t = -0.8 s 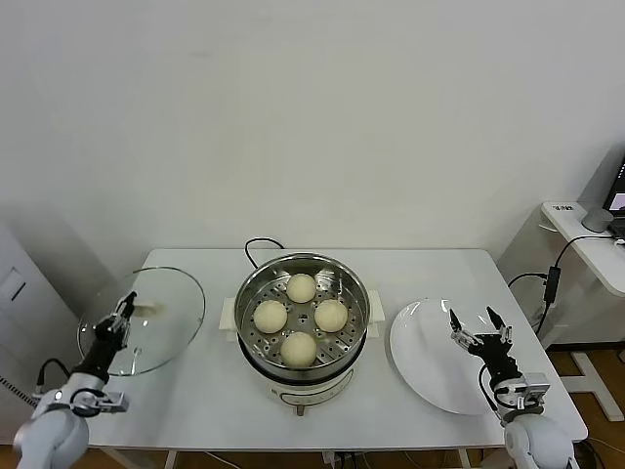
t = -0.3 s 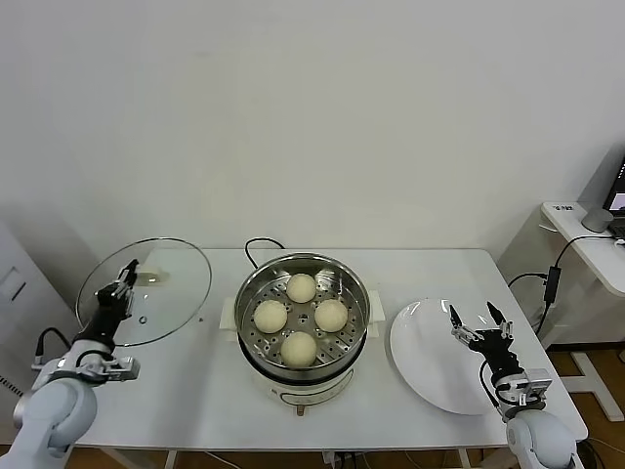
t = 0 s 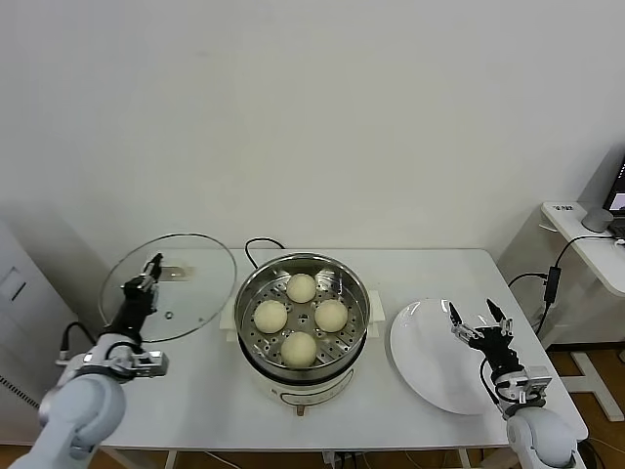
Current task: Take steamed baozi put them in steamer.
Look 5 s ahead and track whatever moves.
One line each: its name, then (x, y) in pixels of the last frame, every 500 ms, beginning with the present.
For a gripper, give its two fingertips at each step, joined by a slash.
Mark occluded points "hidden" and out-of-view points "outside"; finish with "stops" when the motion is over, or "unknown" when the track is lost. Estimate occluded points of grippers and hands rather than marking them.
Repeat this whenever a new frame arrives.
glass lid with cream handle: (168, 287) (211, 298) (237, 305) (261, 301) (280, 301) (290, 305) (301, 309) stops
robot's left gripper: (158, 254)/(159, 256) (202, 262)/(202, 264) (228, 270)/(228, 272) (252, 266)/(253, 268) (274, 265)/(274, 267) (288, 269)/(288, 271) (295, 271)/(295, 273) (296, 276)/(296, 278) (292, 278)/(294, 287) (288, 261)/(310, 293) (184, 248)/(226, 262)

